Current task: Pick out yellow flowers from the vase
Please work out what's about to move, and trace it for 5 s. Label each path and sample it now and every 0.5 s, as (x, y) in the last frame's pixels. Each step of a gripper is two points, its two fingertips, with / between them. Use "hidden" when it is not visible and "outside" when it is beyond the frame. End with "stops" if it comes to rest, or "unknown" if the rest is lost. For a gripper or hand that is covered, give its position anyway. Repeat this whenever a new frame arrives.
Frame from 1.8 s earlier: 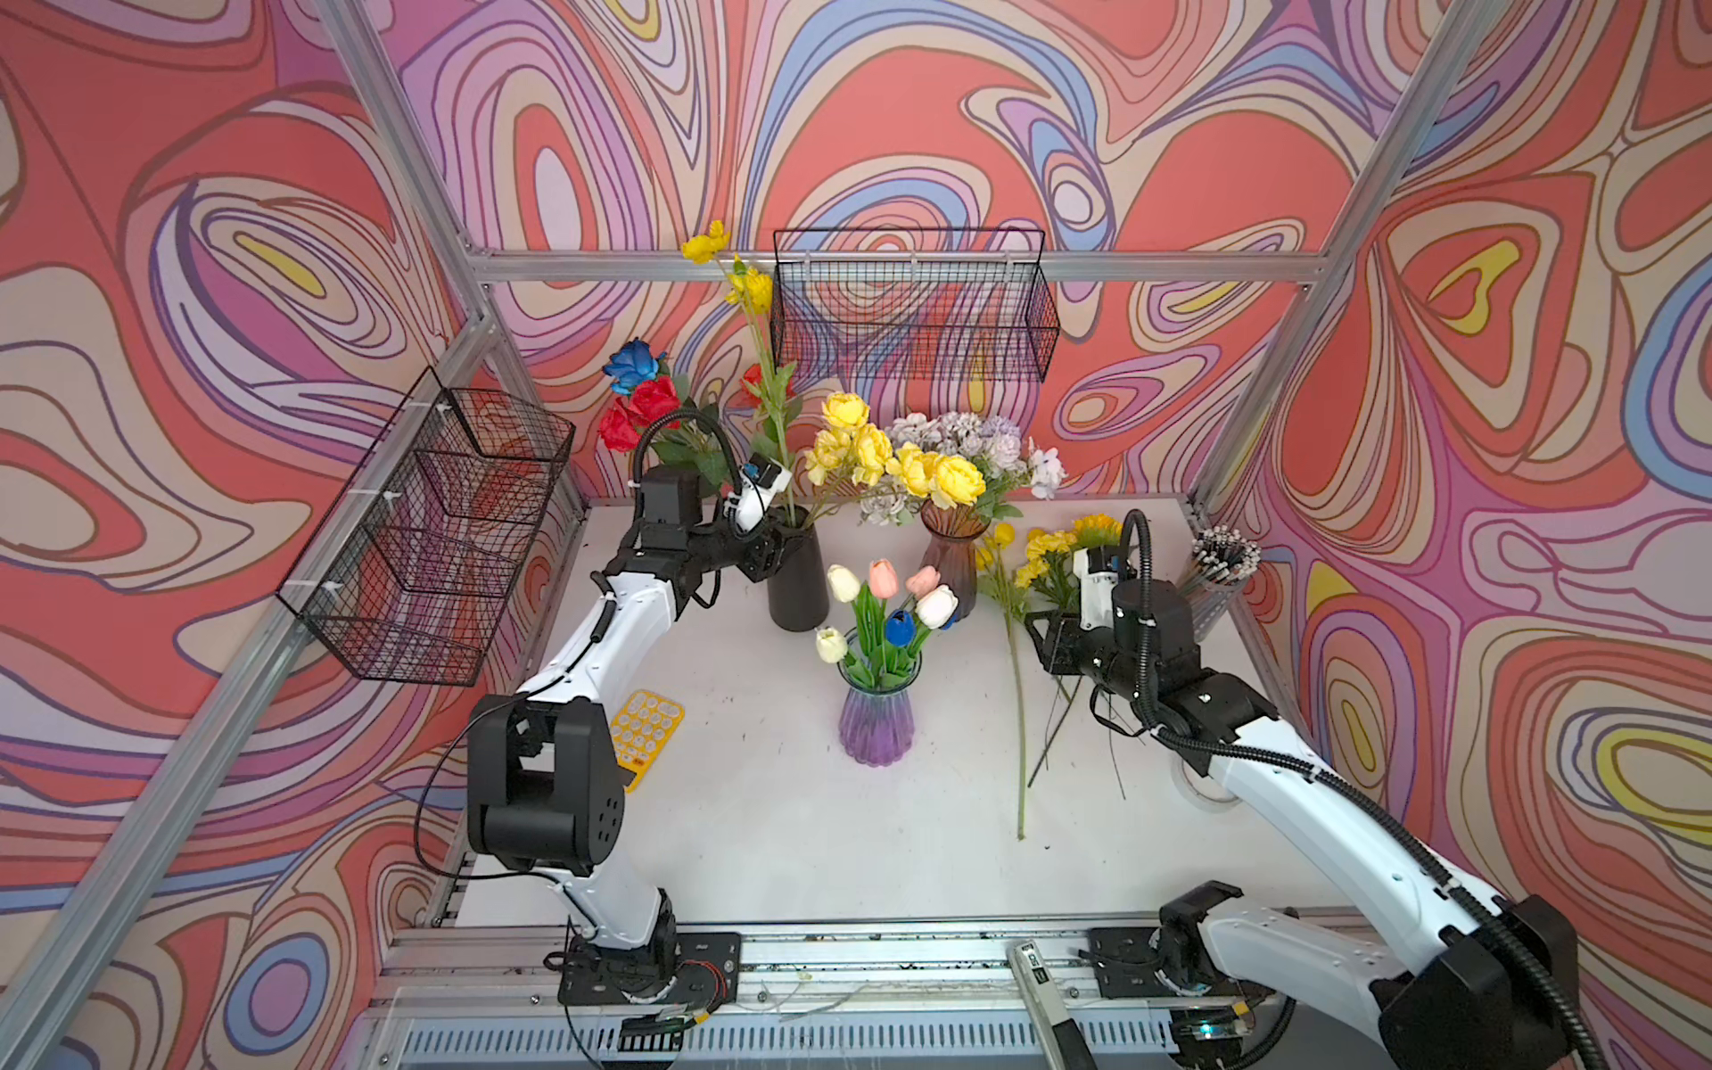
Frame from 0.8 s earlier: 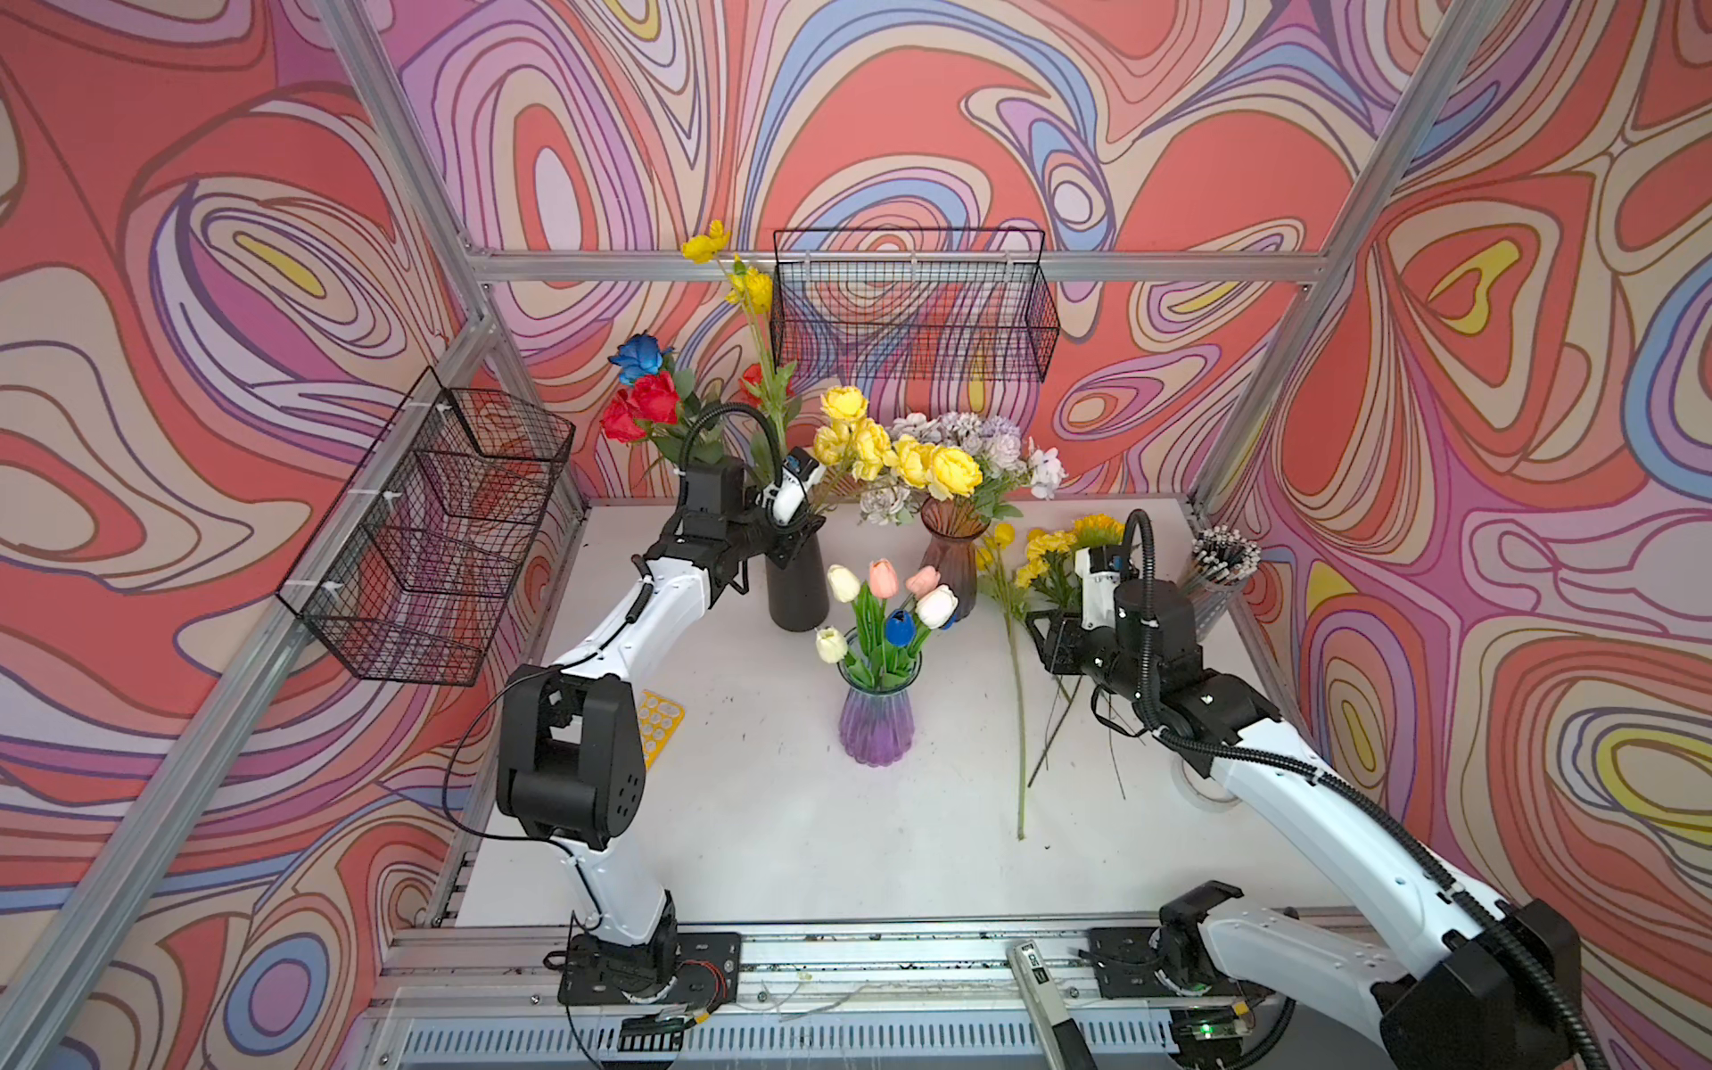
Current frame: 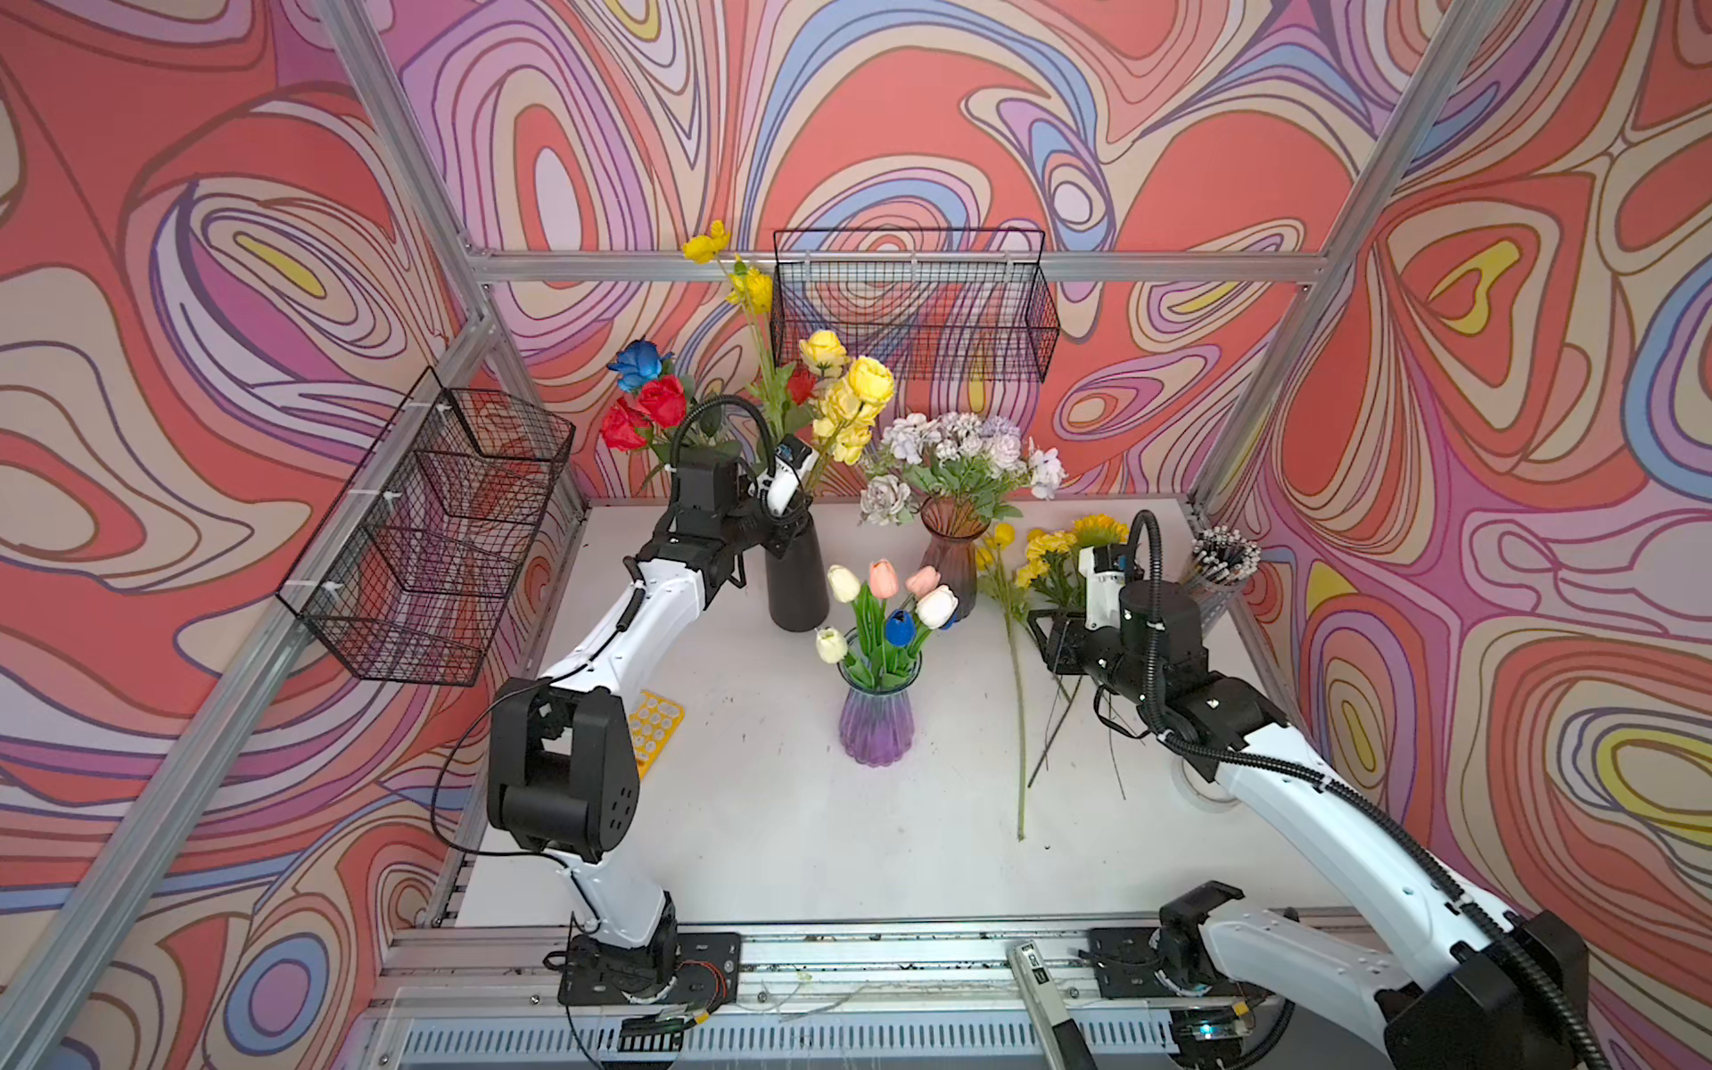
pale yellow rose spray: (840, 417) (824, 380) (810, 355) (793, 336) (765, 299) (736, 266) (700, 229) (661, 202) (683, 211) (823, 280) (863, 310)
robot's left gripper: (809, 497)/(811, 499) (802, 466)/(804, 467) (796, 450)/(798, 451) (787, 439)/(789, 440) (782, 412)/(784, 413) (781, 398)/(783, 399) (775, 377)/(777, 378) (777, 349)/(779, 350) (832, 349)/(833, 350) (927, 422)/(928, 422) (959, 464)/(960, 465)
robot's right gripper: (1031, 615)/(1052, 616) (1031, 614)/(1052, 615) (1030, 611)/(1051, 612) (1028, 609)/(1048, 611) (1026, 611)/(1046, 612) (1024, 609)/(1044, 610) (1023, 609)/(1043, 610) (1019, 610)/(1039, 610) (1010, 584)/(1029, 575) (986, 565)/(1000, 544) (973, 568)/(980, 553)

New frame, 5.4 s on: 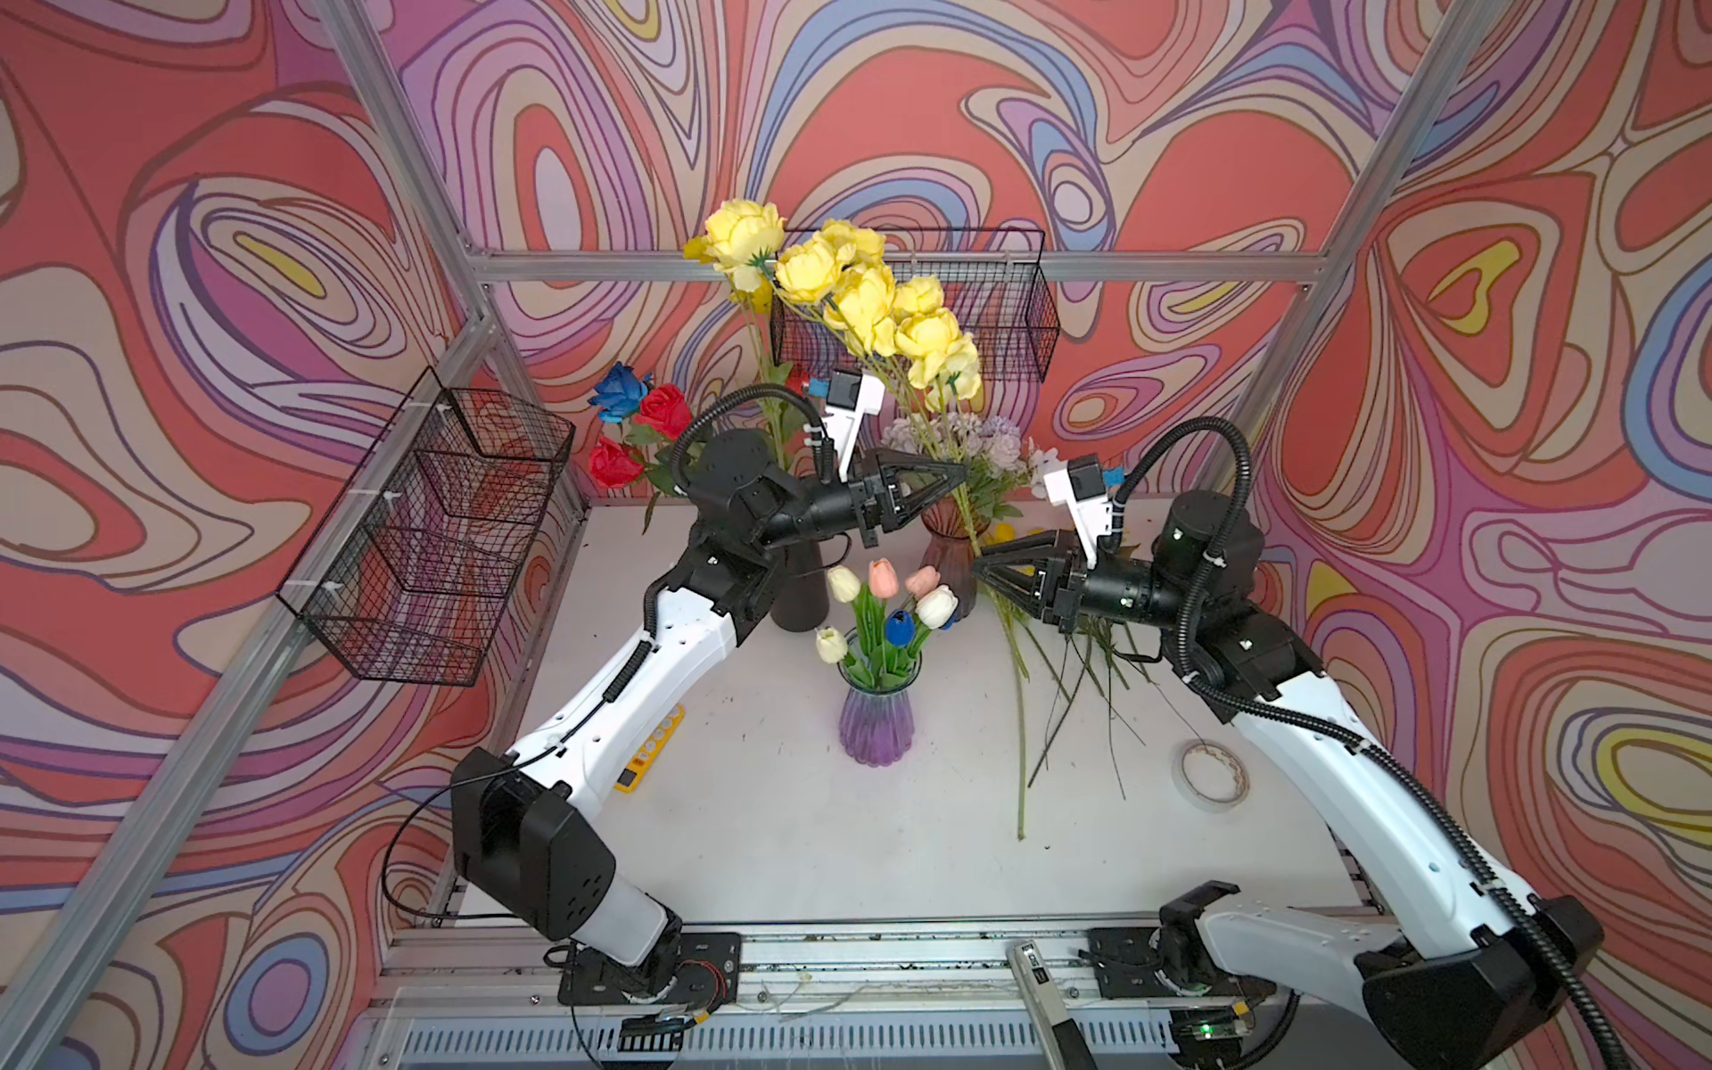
pale yellow rose spray: (872, 318) (872, 325) (926, 316) (1048, 333) (1141, 371) (1154, 446) (1104, 509) (1058, 562) (1031, 581) stops
robot's left gripper: (963, 474)/(964, 475) (964, 479)/(965, 480) (915, 494)/(937, 524) (822, 552)/(864, 575) (749, 588)/(801, 602) (724, 636)/(775, 644) (713, 652)/(766, 658) (711, 657)/(766, 663) (710, 656)/(765, 662) (725, 655)/(779, 666) (742, 621)/(796, 632)
robot's right gripper: (971, 564)/(974, 557) (967, 566)/(967, 566) (990, 545)/(990, 545) (1069, 531)/(1070, 531) (1124, 555)/(1125, 556) (1133, 597)/(1134, 598) (1094, 630)/(1095, 630) (1058, 655)/(1059, 655) (1049, 684)/(1049, 684) (1045, 681)/(1061, 685) (1051, 640)/(1073, 643)

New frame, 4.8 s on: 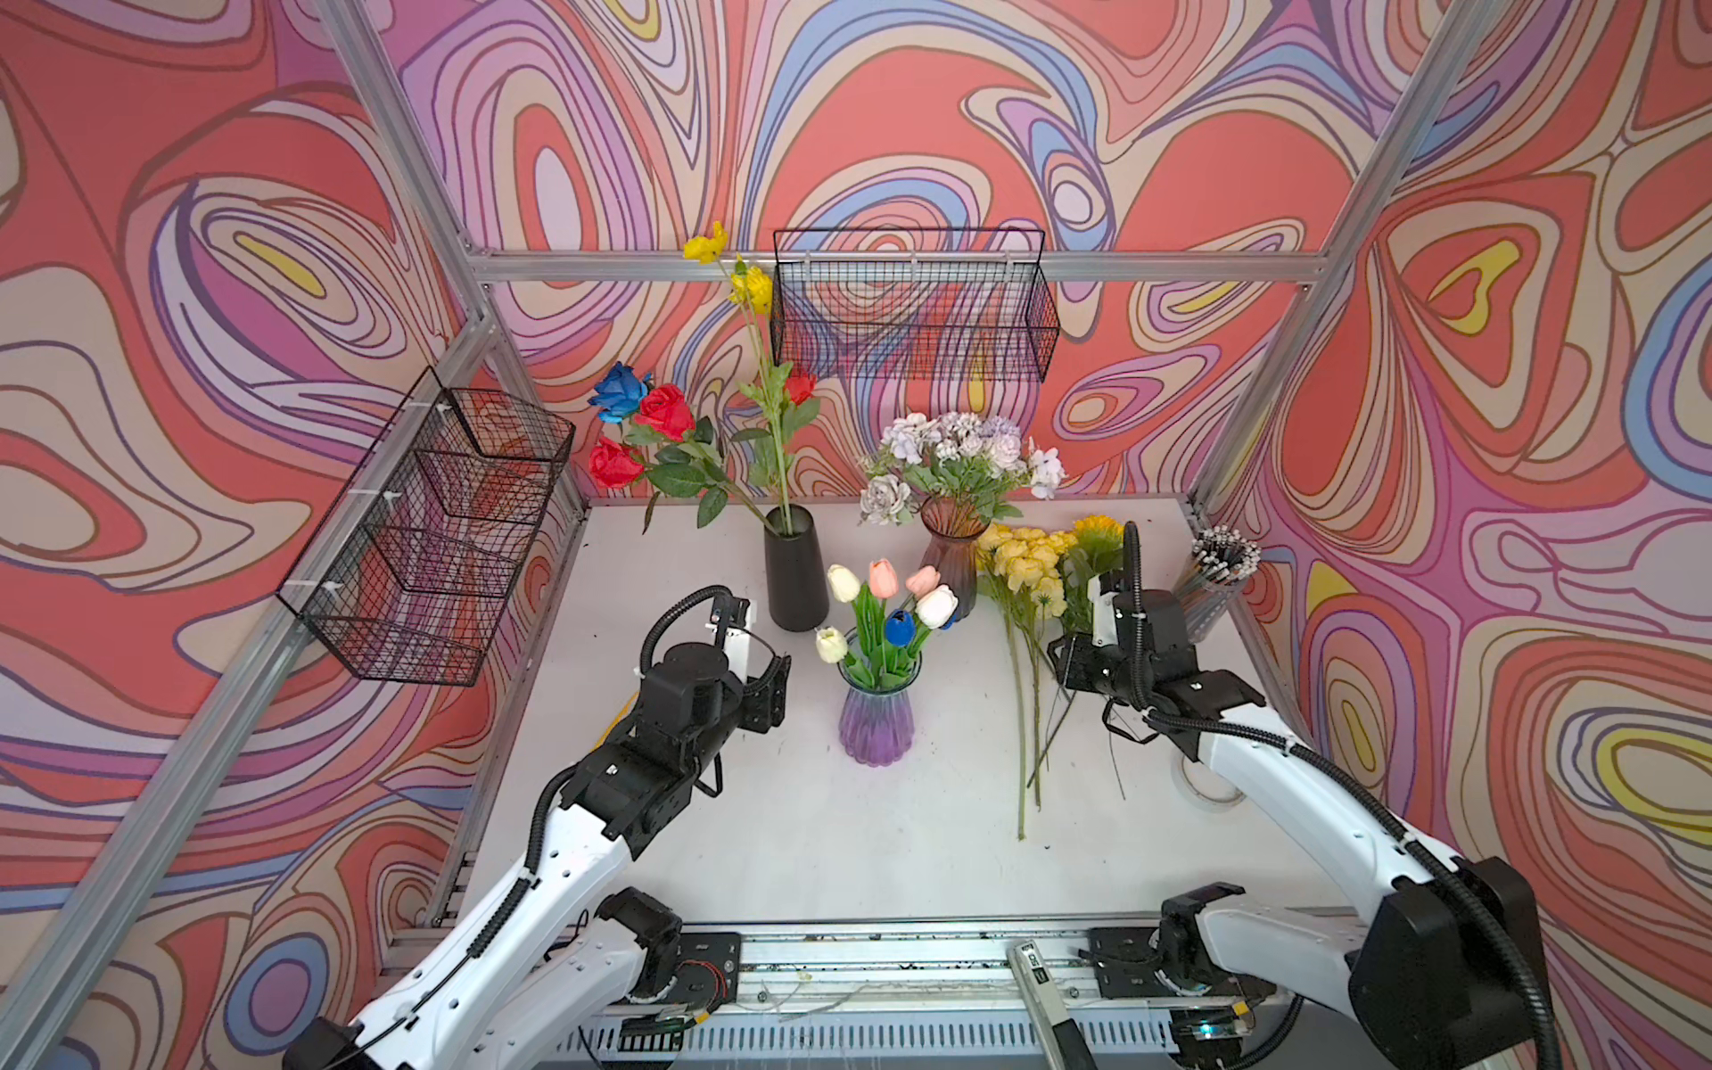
robot's left gripper: (734, 648)/(788, 660) (751, 569)/(806, 574) (771, 493)/(820, 495) (773, 489)/(812, 490) stops

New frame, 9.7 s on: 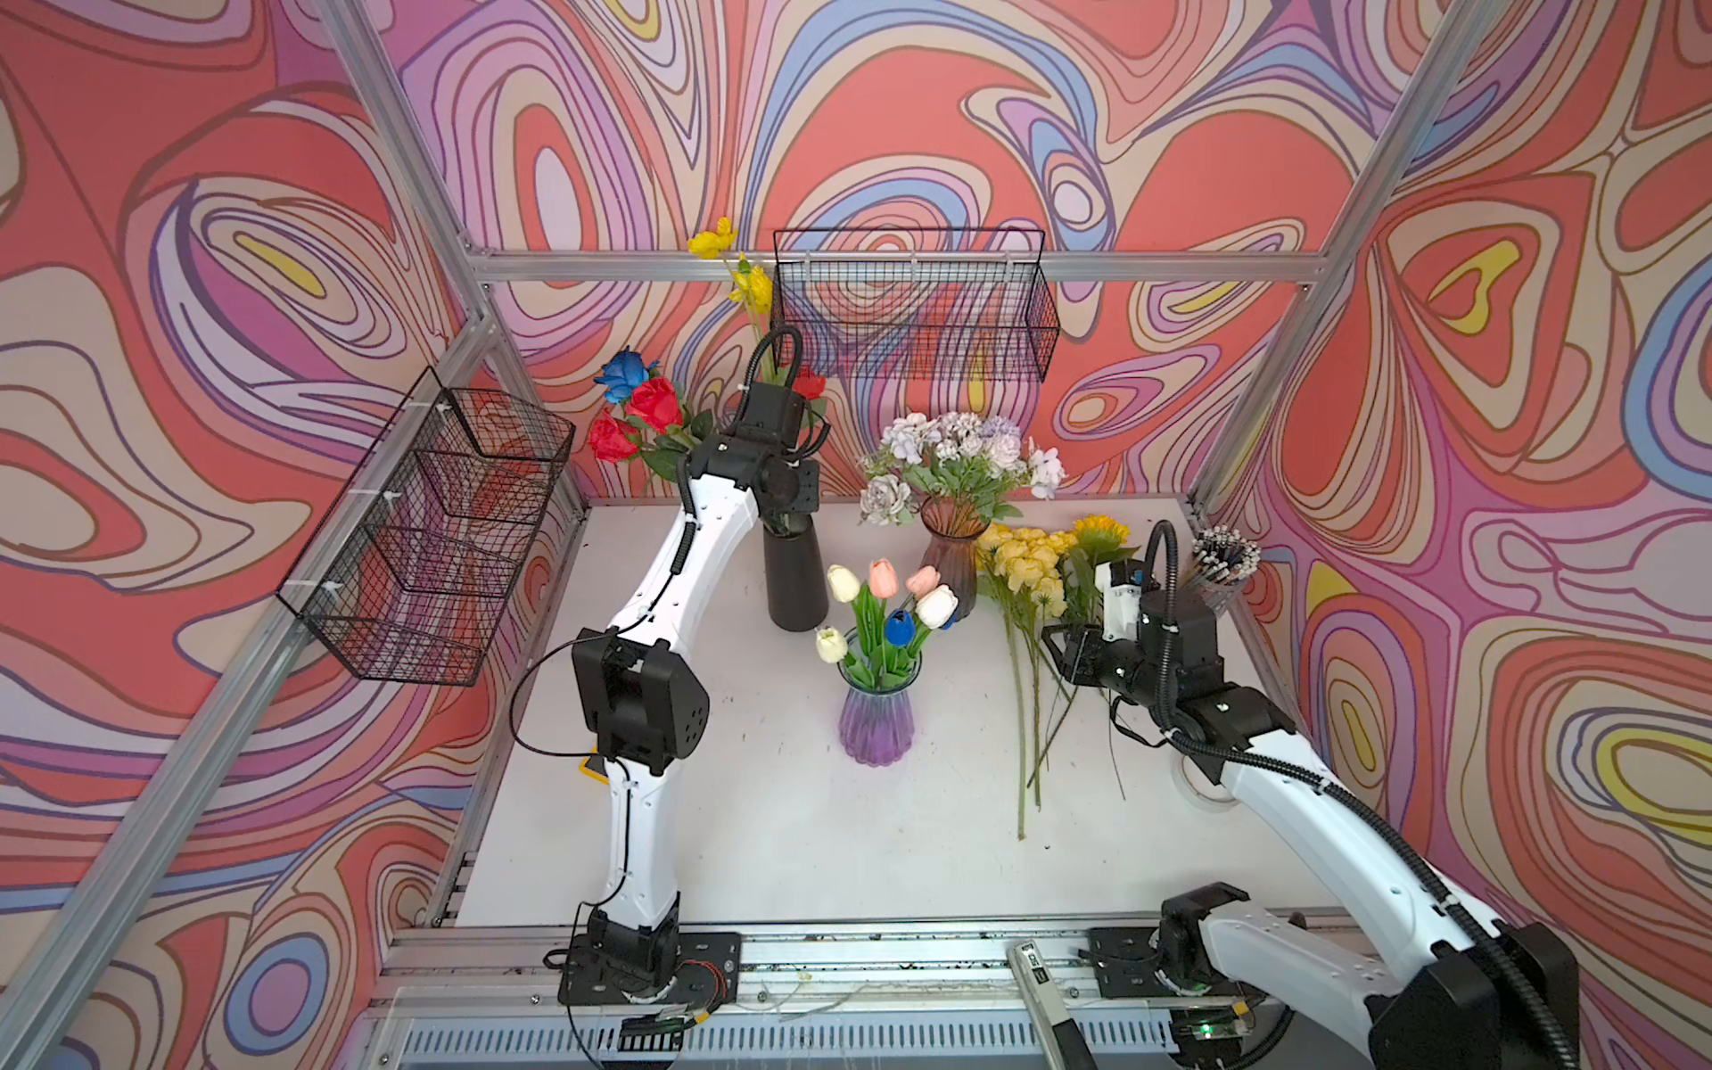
long-stemmed yellow poppy: (757, 364) (757, 364) (757, 364) (757, 370) (775, 356) (807, 345) (818, 343) (832, 352) (851, 365) (839, 343) (818, 301)
robot's left gripper: (782, 491)/(805, 492) (787, 497)/(813, 497) (794, 496)/(809, 496) (798, 496)/(801, 496) (797, 502)/(800, 503) (806, 497)/(809, 498) (808, 501)/(811, 502) (813, 505)/(817, 508) (823, 521)/(829, 525) (813, 506)/(817, 509) (808, 475)/(814, 479)

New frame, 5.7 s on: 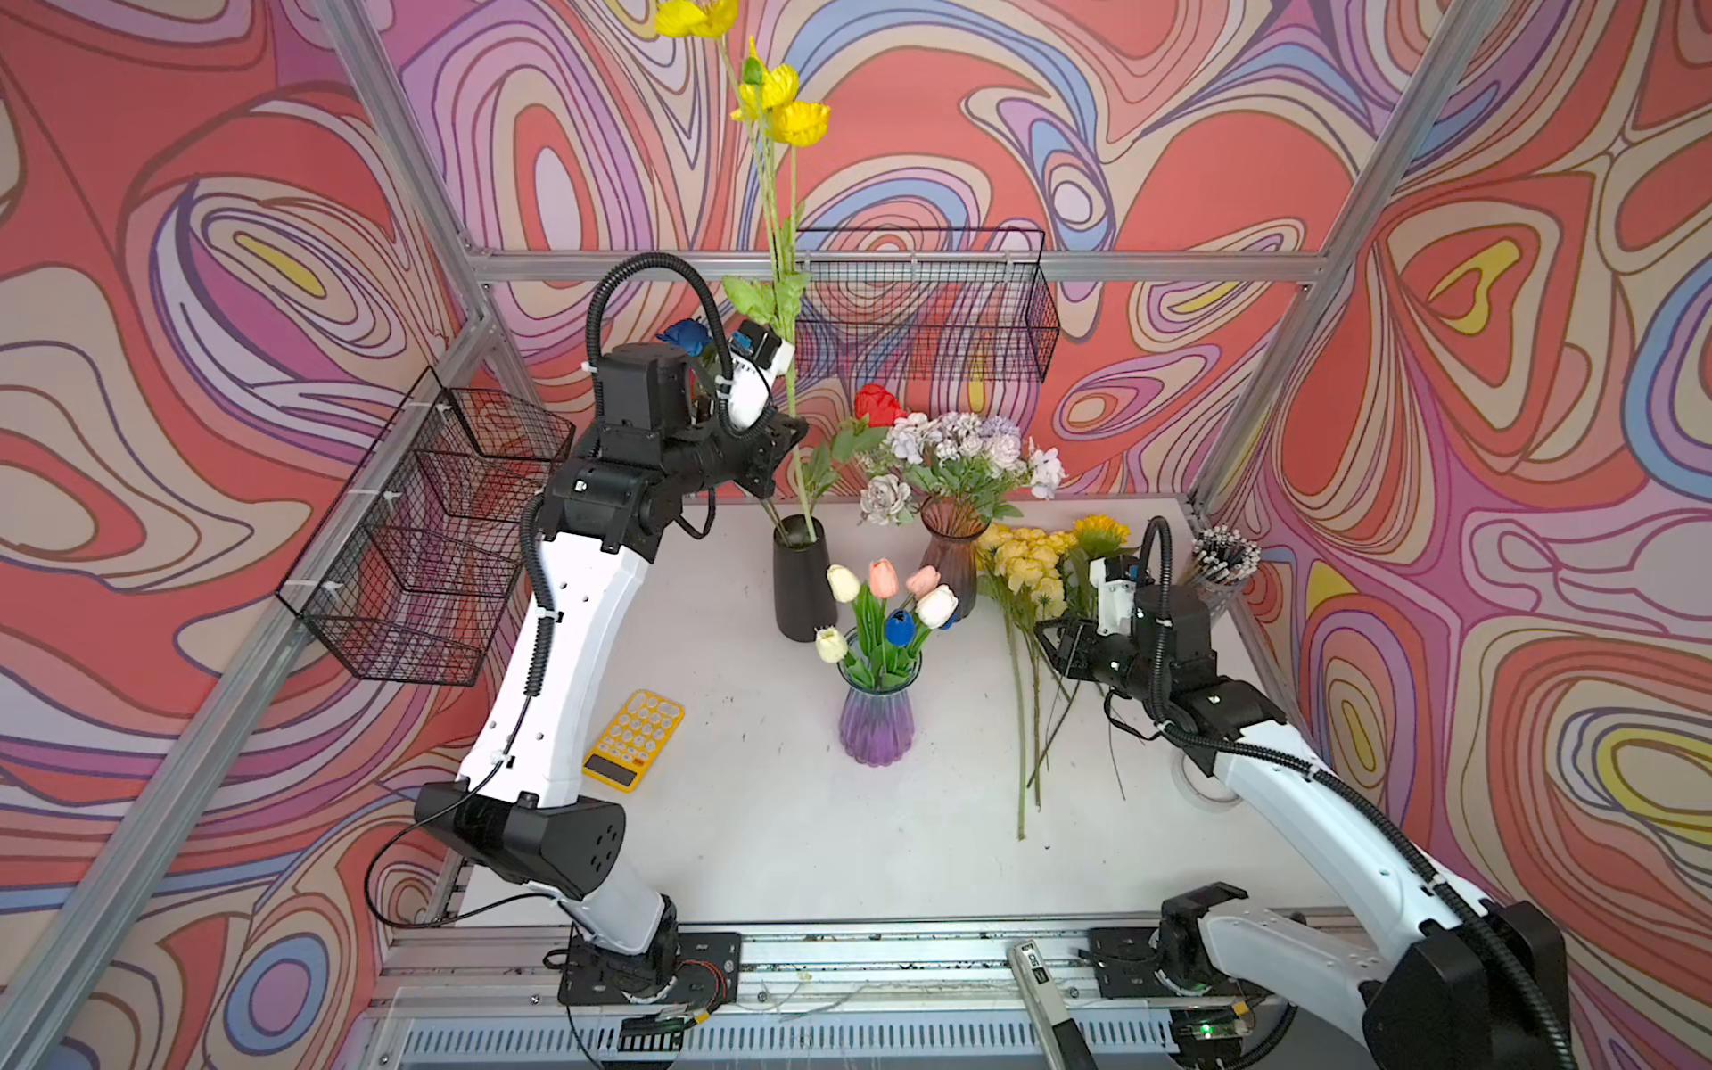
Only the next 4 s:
long-stemmed yellow poppy: (773, 219) (770, 224) (767, 228) (836, 250) (878, 264) (889, 276) (894, 291) stops
robot's left gripper: (802, 426)/(805, 428) (788, 418)/(791, 420) (803, 414)/(806, 416) (905, 439)/(907, 440) (948, 455)/(949, 456) (946, 478)/(947, 480) (944, 485)/(945, 487) stops
robot's right gripper: (1037, 627)/(1057, 630) (1031, 617)/(1050, 618) (1012, 581)/(1027, 575) (957, 552)/(965, 535) (943, 558)/(945, 544) (955, 554)/(959, 538) (944, 555)/(949, 538) (942, 551)/(942, 551) (937, 555)/(937, 552)

